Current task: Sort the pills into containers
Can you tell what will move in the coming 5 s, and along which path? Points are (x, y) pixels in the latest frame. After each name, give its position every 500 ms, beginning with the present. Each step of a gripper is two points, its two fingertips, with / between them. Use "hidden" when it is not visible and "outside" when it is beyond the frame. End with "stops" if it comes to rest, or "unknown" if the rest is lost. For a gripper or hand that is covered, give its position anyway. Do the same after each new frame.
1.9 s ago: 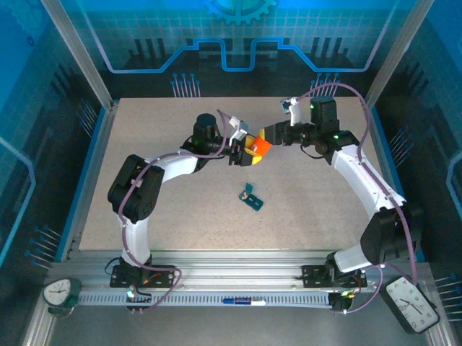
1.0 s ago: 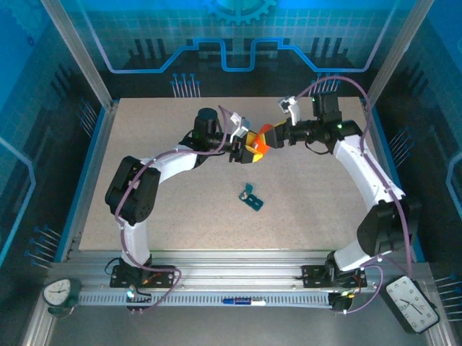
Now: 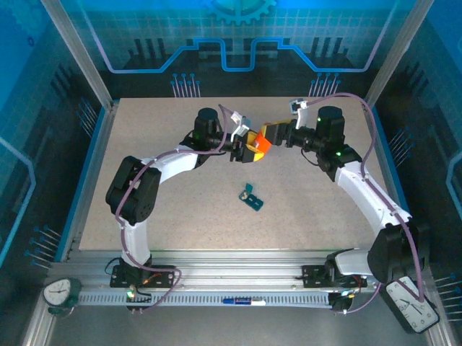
robot's right gripper: (263, 128)/(273, 125) (263, 130)/(272, 126) (263, 130)/(269, 126) (265, 132)/(271, 128) (267, 133)/(275, 135) (277, 120)/(292, 120) (271, 125)/(284, 122) (261, 123)/(272, 120) (261, 123)/(268, 120) (263, 125)/(268, 121) (264, 126)/(268, 121)

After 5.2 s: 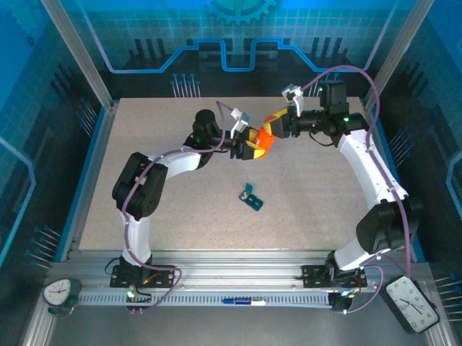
orange pill bottle: (264, 140) (263, 143) (263, 142) (263, 142) (263, 143) (262, 145) (260, 145) stops
orange bottle cap: (271, 123) (274, 116) (272, 117) (271, 120) (269, 126) (269, 130) (266, 130) (261, 130) stops
robot's right gripper: (265, 125)/(270, 119) (267, 120)/(273, 113) (265, 118)/(270, 115) (265, 120)/(269, 118) (263, 126)/(267, 123) (262, 133)/(266, 129) (263, 134)/(268, 131) (250, 130)/(256, 127) (249, 133)/(256, 130) (254, 136)/(260, 132) (257, 136)/(266, 133)

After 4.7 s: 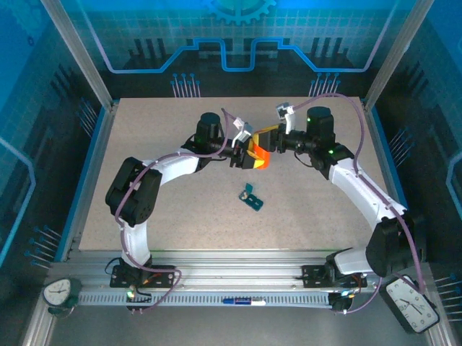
orange pill bottle: (261, 152) (258, 145) (257, 138) stops
orange bottle cap: (261, 137) (259, 129) (259, 123) (260, 121) (260, 122) (259, 123) (259, 122) (262, 117) (263, 116) (262, 121) (260, 122)
robot's left gripper: (263, 152)/(262, 160) (258, 141)/(258, 150) (258, 138)/(258, 148) (259, 136)/(260, 145) (259, 138)/(259, 147) stops
robot's right gripper: (255, 137)/(261, 133) (267, 132)/(276, 131) (274, 131)/(284, 129) (267, 124)/(277, 118) (259, 128)/(269, 122) (254, 126)/(263, 120) (253, 125)/(259, 121) (255, 123)/(261, 119) (258, 115)/(264, 111) (258, 122)/(264, 118) (256, 123)/(261, 119)

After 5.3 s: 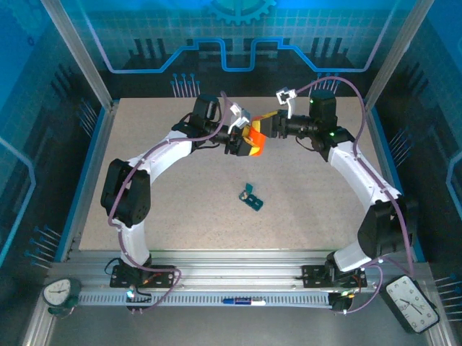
robot's right gripper: (254, 124)/(259, 120) (255, 125)/(260, 121) (254, 124)/(261, 120) (258, 128)/(269, 120) (274, 110)/(283, 103) (258, 117)/(266, 109) (255, 121)/(260, 116) (256, 125)/(261, 121) (257, 122)/(263, 118) stops

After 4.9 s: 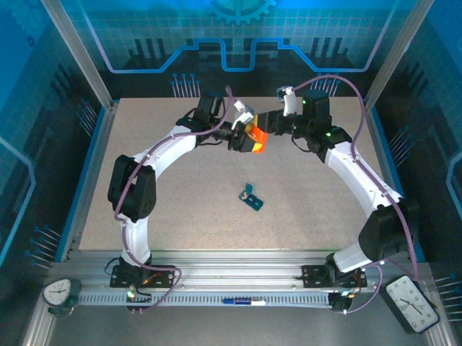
robot's right gripper: (255, 119)/(263, 118) (254, 119)/(266, 119) (273, 113)/(282, 110) (264, 112)/(272, 107) (260, 116)/(263, 113) (260, 115)/(264, 111) (261, 120)/(266, 118) (261, 121)/(268, 120) (266, 116)/(278, 116) (279, 122)/(287, 119) (267, 135)/(274, 130)

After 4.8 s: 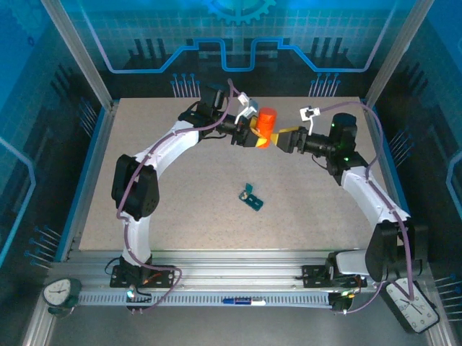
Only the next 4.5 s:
orange pill bottle: (265, 130) (263, 130) (261, 128) (261, 129) (264, 130) (261, 130) (260, 129) (263, 130) (263, 126) (262, 117)
orange bottle cap: (268, 114) (266, 113) (264, 112) (265, 112) (269, 115) (266, 114) (268, 112) (270, 113) (271, 109) (270, 99)
robot's left gripper: (265, 132)/(265, 140) (265, 131)/(264, 139) (264, 131)/(264, 139) (263, 131)/(262, 139) (264, 133)/(264, 141) (261, 132)/(262, 140) (258, 128)/(259, 147) (236, 108)/(242, 124) (222, 94)/(240, 110) (209, 91)/(230, 106)
robot's right gripper: (272, 136)/(279, 133) (259, 132)/(265, 127) (258, 129)/(264, 125) (258, 127)/(263, 123) (257, 124)/(261, 121) (256, 123)/(259, 120) (258, 119)/(261, 117) (260, 120)/(264, 119) (261, 117)/(265, 115) (260, 107)/(264, 106)

